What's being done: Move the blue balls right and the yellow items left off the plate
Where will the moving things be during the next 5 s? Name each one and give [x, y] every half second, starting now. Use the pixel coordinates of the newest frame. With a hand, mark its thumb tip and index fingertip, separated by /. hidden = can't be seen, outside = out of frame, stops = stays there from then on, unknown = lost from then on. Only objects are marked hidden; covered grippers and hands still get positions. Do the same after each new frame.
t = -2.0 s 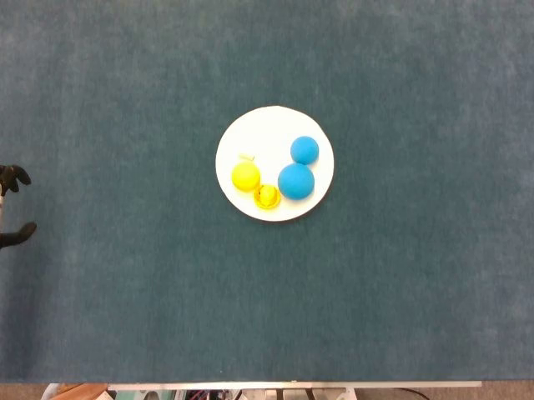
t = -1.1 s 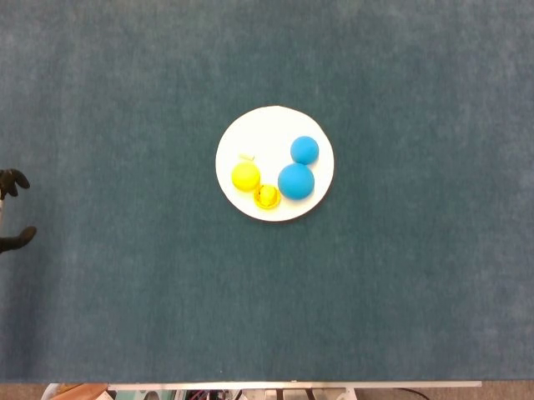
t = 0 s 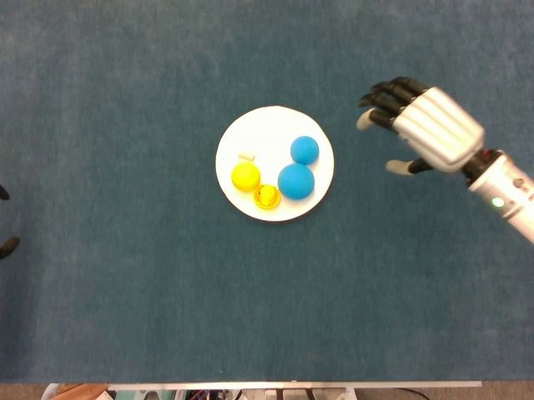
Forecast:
large blue ball: [296, 182] [296, 182] [296, 182] [296, 182] [296, 182] [296, 182] [305, 186] [309, 177] [355, 186] [413, 226] [418, 237]
right robot hand: [388, 166]/[359, 127] [349, 183]/[316, 151] [332, 189]/[298, 159] [327, 189]/[289, 161] [320, 188]/[276, 155] [315, 196]/[268, 162] [318, 201]/[286, 174] [322, 193]/[290, 166] [367, 203]/[336, 171] [426, 245]/[394, 211] [433, 255]/[399, 222]

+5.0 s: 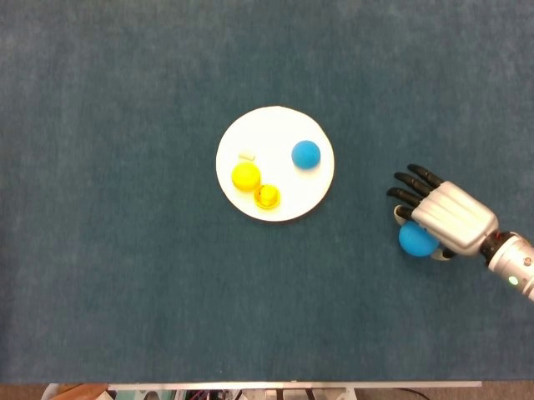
large blue ball: [419, 238] [413, 228] [414, 225] [419, 227] stops
small blue ball: [306, 155] [306, 155] [306, 155] [306, 155] [306, 155] [306, 155] [307, 157] [307, 161] [306, 166] stops
right robot hand: [432, 256]/[400, 223] [437, 246]/[389, 198] [436, 222]/[382, 164] [398, 177]/[354, 126] [344, 166]/[304, 123] [333, 173]/[294, 136] [326, 172]/[295, 141] [323, 171]/[300, 147] [322, 173]/[304, 150] [322, 173]/[299, 146] [319, 176]/[287, 142]

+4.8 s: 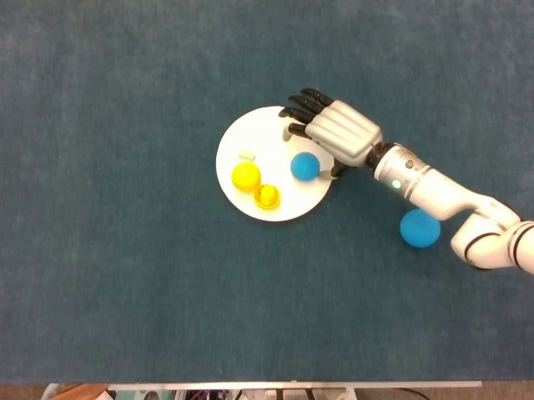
large blue ball: [420, 227] [420, 227] [420, 227] [420, 227] [420, 227] [421, 233] [424, 240] stops
small blue ball: [305, 166] [306, 164] [307, 164] [317, 162] [361, 170] [413, 195] [419, 199] [415, 192] stops
left robot hand: outside outside outside outside outside outside outside outside [34, 238]/[23, 192] [104, 226]/[113, 178] [167, 213]/[180, 170]
right robot hand: [320, 175]/[285, 139] [318, 177]/[291, 146] [318, 177]/[296, 152] [327, 175]/[307, 149] [370, 185]/[352, 155] [422, 211]/[404, 180] [427, 215]/[411, 185] [429, 211]/[405, 172] [444, 178]/[421, 128] [505, 119]/[500, 56] outside

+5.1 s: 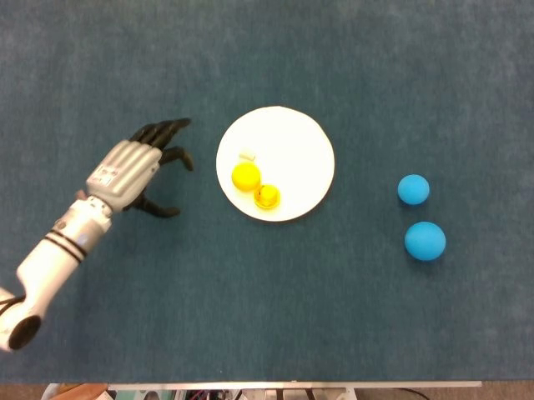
yellow ball: [245, 176] [245, 176] [245, 176] [245, 176] [245, 176] [244, 180] [246, 183] [251, 184] [225, 171] [174, 162] [142, 167]
small cream cylinder: [247, 155] [247, 155] [247, 155] [247, 155] [247, 155] [247, 157] [247, 164] hidden hidden [247, 188] [246, 186]
left robot hand: [179, 211]/[191, 169] [207, 200]/[218, 158] [227, 197]/[237, 157] [234, 195]/[244, 157] [241, 198]/[251, 162] [242, 198]/[251, 165] [246, 201]/[253, 169] [251, 202]/[259, 170] [225, 191]/[233, 157] [175, 182]/[181, 147] [143, 186]/[146, 152]

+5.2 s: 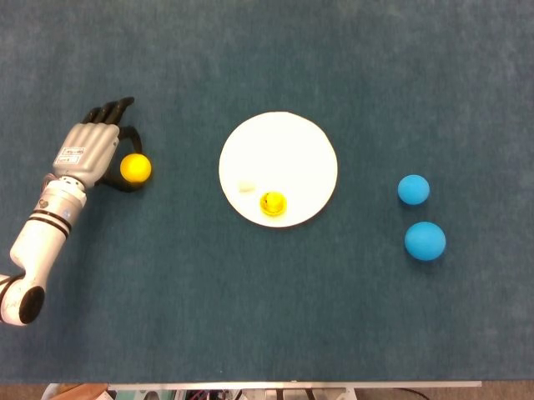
left robot hand: [137, 188]/[139, 153] [150, 189]/[158, 145] [185, 198]/[199, 150] [229, 216]/[246, 171] [257, 222]/[277, 179] [257, 223]/[277, 183] [259, 224]/[279, 187] [261, 225]/[280, 191] [261, 224]/[282, 190] [268, 218]/[290, 185] [266, 216]/[288, 184]

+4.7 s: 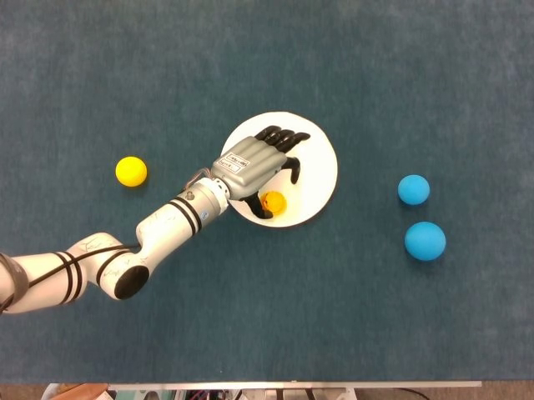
yellow plastic cap: [273, 203] [273, 202] [272, 202] [271, 202] [263, 197] [236, 180] [203, 157] [172, 145] [154, 142] stops
small cream cylinder: hidden hidden hidden hidden hidden hidden [257, 151] [254, 155] [251, 161] stops
left robot hand: [271, 215]/[294, 182] [262, 217]/[285, 185] [261, 218]/[282, 189] [262, 219]/[280, 191] [257, 214]/[273, 185] [231, 197]/[245, 168] [197, 176]/[211, 145] [166, 164]/[180, 131] [147, 161]/[160, 128] [144, 161]/[159, 122] [166, 156]/[180, 110]

